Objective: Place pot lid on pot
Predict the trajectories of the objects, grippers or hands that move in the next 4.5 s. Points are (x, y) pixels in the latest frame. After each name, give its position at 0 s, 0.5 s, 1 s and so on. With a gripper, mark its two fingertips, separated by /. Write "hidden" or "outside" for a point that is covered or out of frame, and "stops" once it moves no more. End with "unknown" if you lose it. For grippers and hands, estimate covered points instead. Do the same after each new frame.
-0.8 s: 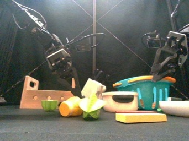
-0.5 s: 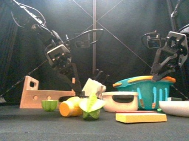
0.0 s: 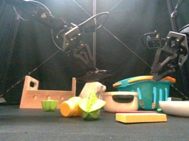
black pot lid: (95, 76) (110, 85) (116, 87) (118, 89) (120, 90) (121, 90) (120, 91) (118, 91) (117, 91) (117, 91)
left gripper: (96, 72)/(92, 72) (112, 82)/(107, 82) (117, 84)/(112, 84) (120, 86)/(115, 86) (121, 86)/(116, 86) (122, 87)/(117, 87) (121, 88)/(116, 88) (120, 88)/(115, 88) (119, 88)/(114, 88) (120, 88)/(112, 88)

